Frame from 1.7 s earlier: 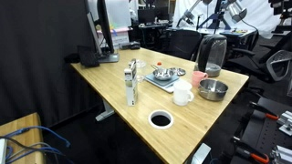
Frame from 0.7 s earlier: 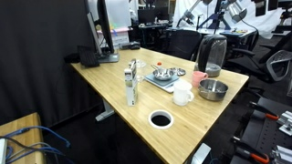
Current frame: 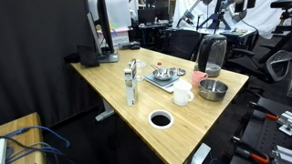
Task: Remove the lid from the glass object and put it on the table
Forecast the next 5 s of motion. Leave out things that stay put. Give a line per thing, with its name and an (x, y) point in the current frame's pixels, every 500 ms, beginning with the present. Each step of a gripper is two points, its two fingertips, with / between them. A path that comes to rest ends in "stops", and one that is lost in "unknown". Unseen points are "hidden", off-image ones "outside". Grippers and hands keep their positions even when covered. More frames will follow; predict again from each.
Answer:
gripper: (250, 8)/(240, 12) (199, 18)/(188, 22) (197, 17)/(187, 21) (183, 20)/(170, 22) (162, 33)/(147, 36) (159, 33)/(145, 36) (153, 39)/(138, 42) (143, 48)/(129, 51) (143, 53)/(129, 56) (145, 58)/(132, 62) (146, 60)/(132, 64)

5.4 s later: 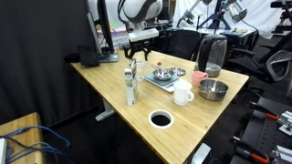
clear glass lid: (139, 63) (139, 63) (137, 57) (138, 45) (151, 37) (158, 40) (162, 43) (167, 49) (171, 56) (171, 61) (169, 64)
gripper: (146, 60)/(133, 64) (142, 61)/(136, 62) (139, 59)/(135, 60) (138, 39)/(133, 40) (154, 36)/(149, 36) (161, 39)/(157, 39) (162, 40)/(158, 40) (172, 49)/(169, 50) (174, 55)/(170, 55) (173, 59)/(169, 60) (171, 61)/(167, 61)

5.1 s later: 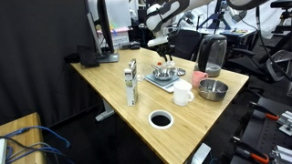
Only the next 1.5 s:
gripper: (171, 61)/(167, 61) (174, 58)/(164, 59) (175, 45)/(163, 47) (178, 39)/(165, 43)

